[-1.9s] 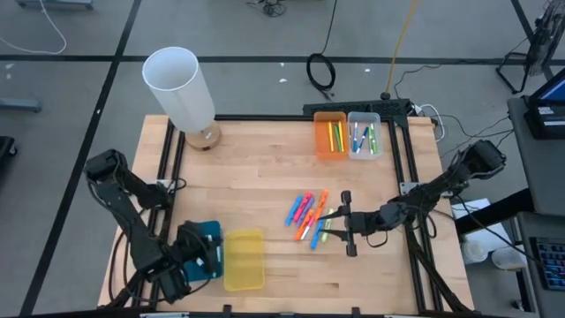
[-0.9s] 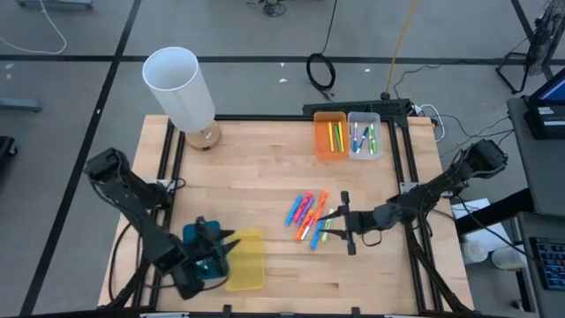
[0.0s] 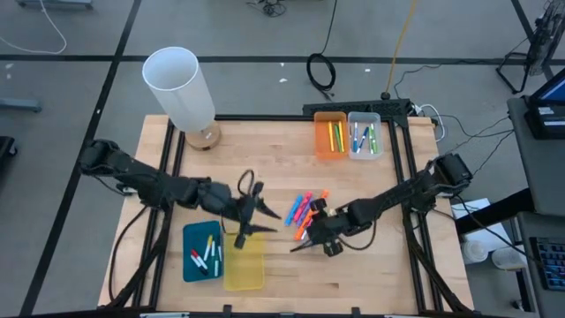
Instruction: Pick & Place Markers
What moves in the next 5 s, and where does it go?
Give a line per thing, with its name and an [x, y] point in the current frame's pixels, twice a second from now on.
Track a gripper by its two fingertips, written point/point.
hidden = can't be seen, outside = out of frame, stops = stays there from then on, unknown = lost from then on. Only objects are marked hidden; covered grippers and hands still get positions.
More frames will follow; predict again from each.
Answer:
white marker with pink cap: [308, 228] [308, 228] [307, 229] [306, 230] [305, 227] [303, 223] [301, 213] [309, 205] [307, 206] [306, 207] [300, 205]
blue highlighter: [293, 210] [293, 210] [292, 209] [283, 204] [273, 199] [267, 195] hidden [297, 209] [296, 209] stops
robot's left gripper: [281, 220]/[278, 232] [282, 195]/[280, 207] [282, 192]/[281, 203] [282, 191]/[280, 202] [282, 191]/[281, 202] [282, 189]/[281, 200] [290, 194]/[289, 205] [302, 202]/[300, 214] [311, 200]/[310, 213] stops
robot's right gripper: [313, 234]/[310, 227] [313, 228]/[311, 221] [312, 230]/[308, 223] [310, 230]/[307, 224] [310, 228]/[309, 227] [304, 227]/[304, 225] [301, 210]/[300, 209] [309, 207]/[309, 205] stops

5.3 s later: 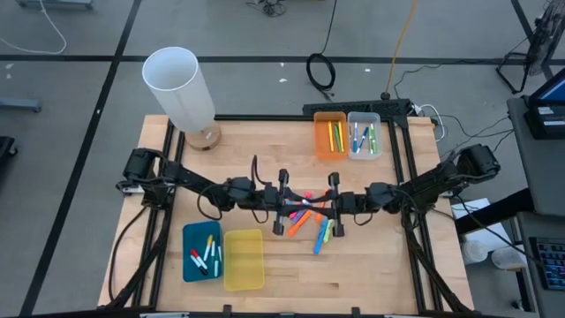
white marker with pink cap: [297, 203] [273, 190] hidden [210, 254] stops
light green highlighter: [328, 226] [328, 226] [328, 226] [328, 226] [328, 226] [328, 226] [328, 226] [328, 227] [326, 228] [318, 228] [307, 228]
blue highlighter: [320, 238] [320, 238] [320, 238] [320, 238] [320, 238] [320, 238] [320, 238] [316, 235] [308, 230] [309, 232] [313, 237]
blue highlighter: [290, 208] [291, 208] [291, 208] [291, 208] [291, 208] [291, 208] [291, 208] [291, 208] [291, 208] [285, 204] [278, 199]
robot's left gripper: [312, 202]/[312, 205] [285, 188]/[286, 191] [227, 229]/[228, 231] [201, 245]/[205, 247] [210, 238]/[215, 242] [242, 271]/[238, 281] [242, 227]/[237, 237] [246, 208]/[243, 218] [246, 209]/[243, 218] [247, 206]/[244, 216] [267, 207]/[266, 217]
robot's right gripper: [306, 207]/[306, 204] [305, 209]/[304, 198] [306, 209]/[306, 198] [310, 206]/[310, 195] [312, 216]/[311, 205] [317, 229]/[316, 219] [334, 233]/[331, 223] [332, 227]/[330, 218] [335, 231]/[334, 224] [334, 236]/[334, 234] [304, 228]/[304, 225]

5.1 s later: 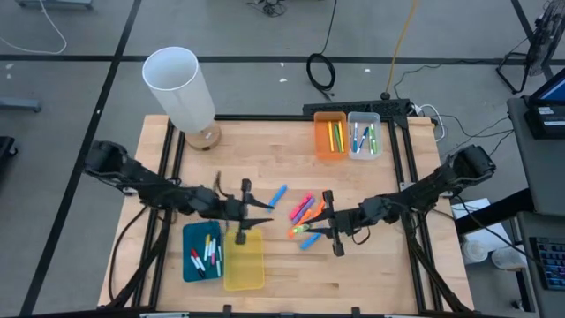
light green highlighter: [305, 228] [302, 229] [299, 229] [295, 228] [283, 232] [266, 240] [248, 248] [242, 253] stops
blue highlighter: [276, 198] [274, 197] [277, 198] [281, 202] [285, 204] [287, 206] stops
robot's left gripper: [274, 209]/[273, 220] [302, 223]/[301, 234] [304, 221]/[303, 232] [306, 225]/[305, 230] [279, 221]/[279, 226] [241, 252]/[242, 255] [241, 246]/[247, 260] [276, 233]/[276, 255] [289, 201]/[290, 224] [289, 201]/[289, 222] [291, 205]/[290, 227]
robot's right gripper: [303, 229]/[303, 226] [302, 230]/[301, 227] [301, 229]/[301, 226] [300, 229]/[299, 225] [301, 228]/[300, 214] [306, 221]/[306, 209] [307, 222]/[307, 210] [316, 231]/[315, 220] [319, 238]/[318, 228] [318, 242]/[318, 240] [311, 221]/[311, 218]

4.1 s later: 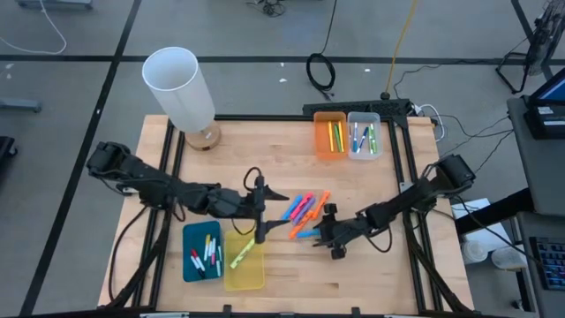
blue highlighter: [312, 232] [311, 231] [311, 230] [310, 229] [307, 227] [305, 227] [305, 228] [304, 230] [284, 224] [266, 214] [253, 205]
robot's left gripper: [290, 200]/[291, 222] [289, 200]/[290, 221] [292, 206]/[290, 229] [303, 219]/[300, 242] [306, 211]/[304, 234] [318, 217]/[315, 240] [315, 227]/[314, 243] [315, 233]/[314, 239] [301, 221]/[302, 225] [272, 203]/[273, 207] [268, 198]/[269, 201]
robot's right gripper: [318, 241]/[316, 231] [319, 241]/[318, 239] [313, 219]/[313, 216] [309, 232]/[308, 228] [306, 227]/[306, 224] [306, 227]/[305, 223] [306, 229]/[306, 225] [306, 230]/[305, 226] [305, 224]/[305, 212] [317, 207]/[319, 197] [322, 205]/[323, 196]

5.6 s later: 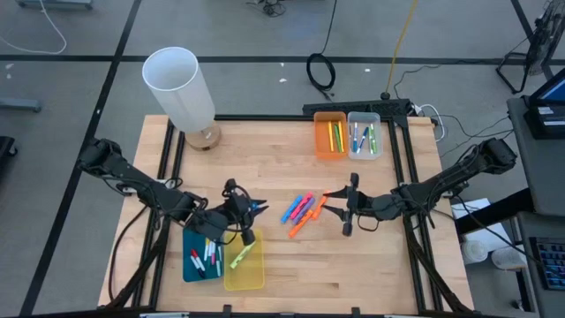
blue highlighter: [252, 207] [245, 219] [240, 239] [241, 244] [259, 254] stops
orange highlighter: [301, 224] [301, 224] [301, 224] [301, 224] [301, 224] [301, 224] [299, 223] [300, 223] [302, 225] [307, 229] [313, 233]
robot's left gripper: [268, 202]/[269, 206] [255, 218]/[257, 220] [250, 240]/[252, 243] [249, 243]/[250, 248] [251, 236]/[255, 251] [268, 207]/[271, 226] [273, 204]/[275, 223] [270, 206]/[272, 225] [270, 206]/[272, 224] [270, 202]/[273, 221] [269, 201]/[272, 219]

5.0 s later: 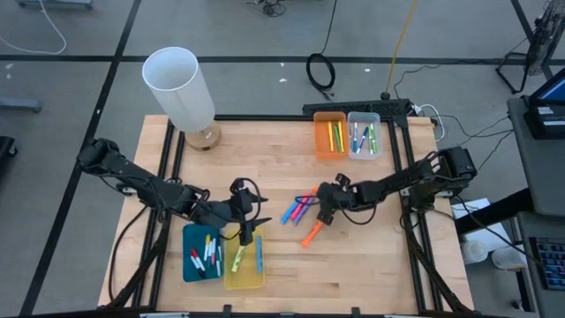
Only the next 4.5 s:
orange highlighter: [323, 196] [324, 195] [323, 202] [320, 212] [320, 217] [320, 219] [320, 222] [309, 223] [298, 225] [292, 222]
orange highlighter: [313, 233] [318, 236] [324, 240] [331, 245] [338, 251] [345, 256] [352, 261] [361, 268] [370, 274] [381, 282]
pink highlighter: [301, 207] [294, 216] stops
robot's left gripper: [269, 201]/[272, 219] [270, 197]/[274, 214] [273, 193]/[277, 210] [292, 197]/[295, 215] [303, 209]/[302, 229] [318, 211]/[317, 230] [324, 217]/[323, 237] [324, 226]/[324, 231] [313, 229]/[312, 234] [307, 221]/[307, 226]
robot's right gripper: [325, 202]/[329, 196] [326, 199]/[327, 197] [311, 202]/[312, 200] [312, 212]/[312, 209] [317, 222]/[317, 219] stops

